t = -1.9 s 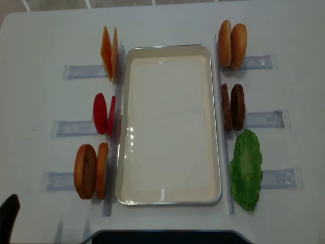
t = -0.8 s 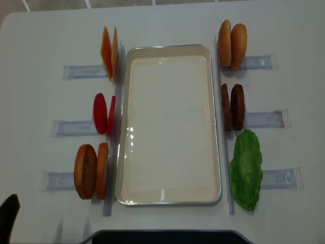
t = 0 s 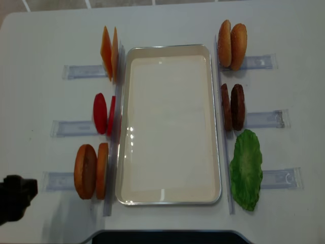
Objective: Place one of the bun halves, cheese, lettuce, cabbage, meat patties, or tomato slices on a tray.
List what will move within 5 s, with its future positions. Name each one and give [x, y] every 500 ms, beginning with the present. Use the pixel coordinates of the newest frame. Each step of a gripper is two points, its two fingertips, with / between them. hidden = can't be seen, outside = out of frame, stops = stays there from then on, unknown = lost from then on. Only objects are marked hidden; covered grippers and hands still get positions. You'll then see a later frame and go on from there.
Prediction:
black gripper: [35, 184]/[10, 178] [42, 171]/[23, 163] [47, 166]/[28, 159] [51, 163]/[30, 161] [57, 161]/[33, 163] [73, 156]/[47, 162] [96, 152]/[70, 158] [114, 158]/[87, 161] [118, 163]/[91, 163] [113, 166]/[92, 166] [106, 167]/[93, 166]

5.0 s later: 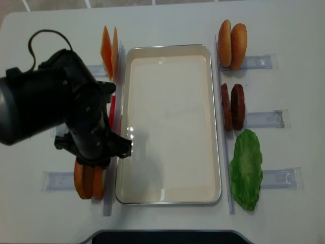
bottom bun half: [100, 171] [107, 167] [134, 156] [162, 153] [179, 160] [181, 159] [184, 159] [182, 162] [178, 167] stops
black gripper: [106, 167]/[93, 166] [111, 162]/[99, 163] [135, 151]/[125, 155] [161, 149]/[152, 154] [177, 155]/[168, 159] [179, 155]/[171, 159] [182, 155]/[173, 159] [178, 160]/[169, 165] [162, 161]/[150, 165] [139, 148]/[121, 147] [110, 113]/[95, 120]

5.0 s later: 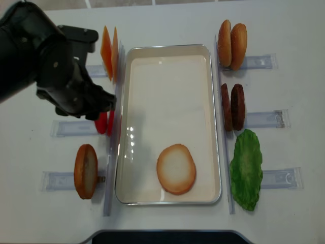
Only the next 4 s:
black gripper: [108, 110]/[93, 118] [44, 110]/[22, 113] [27, 127]/[5, 130] [26, 199]/[5, 213] [23, 193]/[0, 192] [11, 192]/[0, 193] [2, 192]/[0, 194] [1, 193]/[0, 195] outside

